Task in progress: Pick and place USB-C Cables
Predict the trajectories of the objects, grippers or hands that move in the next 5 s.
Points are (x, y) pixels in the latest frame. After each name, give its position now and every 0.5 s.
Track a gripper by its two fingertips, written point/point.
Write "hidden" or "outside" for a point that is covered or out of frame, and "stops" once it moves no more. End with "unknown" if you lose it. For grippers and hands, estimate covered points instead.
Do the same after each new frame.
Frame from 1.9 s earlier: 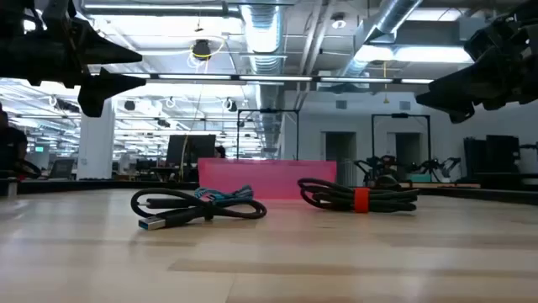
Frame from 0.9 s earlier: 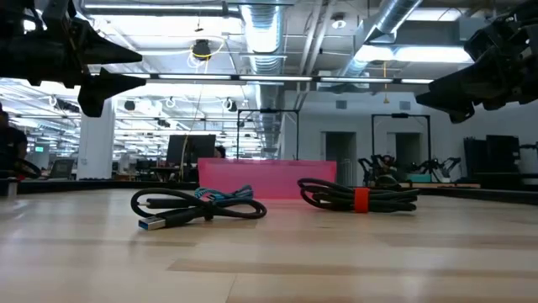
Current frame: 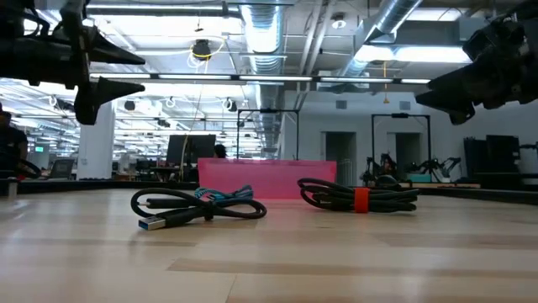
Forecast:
robot's left gripper: (144, 87)/(145, 64) (142, 91)/(145, 67) (139, 94)/(143, 71) outside outside outside outside outside outside outside outside
robot's right gripper: (426, 86)/(415, 101) (416, 59)/(411, 86) (413, 68)/(410, 94) outside (407, 9)/(414, 24) (513, 55)/outside outside outside outside outside outside

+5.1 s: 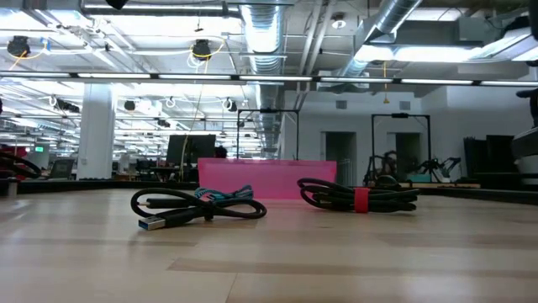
black cable bundle with red strap: hidden (531, 185) (445, 157) (352, 121) (320, 82) (286, 91) (278, 130) (272, 154) (282, 173) (286, 181) (286, 181)
robot's left gripper: outside outside (180, 13)/outside (185, 21)/outside (185, 21)/outside (184, 22)/(196, 0) (180, 26)/(193, 6) (178, 29)/(192, 8) stops
robot's right gripper: outside (536, 193)/outside (422, 162)/(425, 163) (342, 123)/(343, 124) (313, 85)/(314, 86) (281, 98)/(281, 98) (279, 138)/(279, 138) (277, 164)/(276, 163) (286, 188)/(285, 187) (289, 192)/(287, 191) (290, 192)/(288, 191)

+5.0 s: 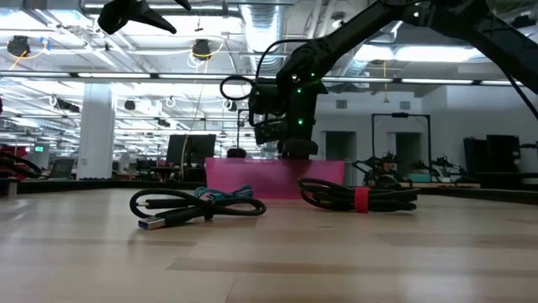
robot's left gripper: (176, 31)/(190, 12) (176, 32)/(189, 13) (176, 32)/(189, 13) (176, 32)/(189, 13) (194, 87)/(206, 79) (212, 129)/(213, 129) (209, 158)/(209, 158) (209, 162)/(209, 162) (209, 155)/(209, 155) (194, 64)/(197, 59) (185, 45)/(195, 22)
robot's right gripper: (290, 192)/(288, 191) (268, 159)/(268, 160) (268, 153)/(270, 153) (283, 157)/(286, 156) (312, 124)/(315, 124) (332, 75)/(335, 77) (334, 70)/(338, 72) (335, 71)/(339, 73) (347, 71)/(350, 75) (377, 84)/(379, 92) (359, 148)/(356, 154)

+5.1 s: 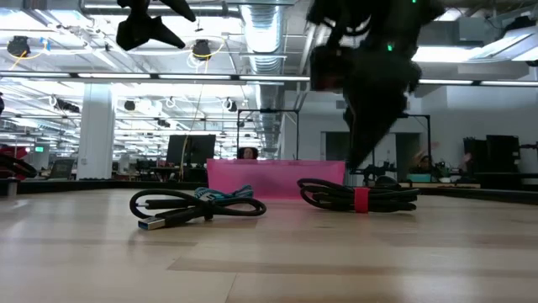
black cable bundle with red strap: (357, 196) (356, 196) (350, 188) (334, 155) (303, 87) (291, 63) (298, 101) (293, 134) (295, 144) (298, 153) (302, 166)
robot's left gripper: (184, 45)/(194, 23) (178, 53)/(189, 33) (177, 55)/(188, 36) (180, 54)/(192, 35) (181, 53)/(193, 35) (185, 66)/(199, 48) (210, 61)/(227, 30) outside outside outside outside
robot's right gripper: (358, 165)/(355, 168) (365, 207)/(361, 204) (364, 205)/(364, 205) (330, 161)/(332, 162) (295, 88)/(297, 90) (279, 61)/(281, 64) (289, 102)/(291, 104) (288, 140)/(288, 141) (294, 153)/(294, 153) (298, 157)/(298, 158) (300, 172)/(299, 172)

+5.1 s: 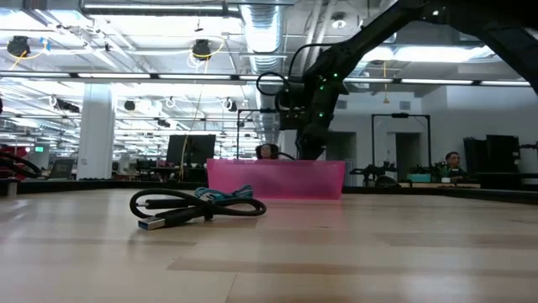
black cable bundle with red strap: (303, 169) (308, 178) stops
robot's left gripper: outside outside outside outside outside (157, 9)/outside (193, 22)/(198, 3) outside (185, 29)/(183, 5) (169, 106)/(176, 84) (193, 128)/(208, 108)
robot's right gripper: (299, 174)/(299, 174) (301, 189)/(301, 189) (302, 193)/(300, 193) (302, 184)/(299, 184) (293, 106)/(294, 111) (312, 20)/(317, 39) outside outside/(422, 29) (441, 94)/(435, 99) (434, 30)/(420, 46) (369, 26)/(363, 35)

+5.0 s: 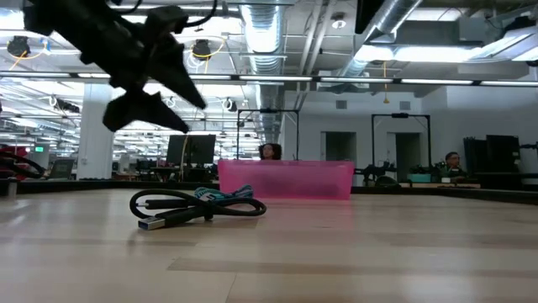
teal braided cable: (224, 196) (225, 196) (239, 196) hidden hidden hidden hidden hidden hidden hidden hidden
robot's left gripper: (193, 128)/(208, 108) (228, 180)/(248, 170) (222, 220)/(241, 219) (246, 181)/(246, 181) (264, 36)/(264, 36) outside outside outside outside outside outside
robot's right gripper: (369, 26)/(363, 35) (370, 22)/(368, 31) (388, 1)/(383, 13) outside/(399, 1) (395, 17)/(395, 40) outside outside outside outside outside outside

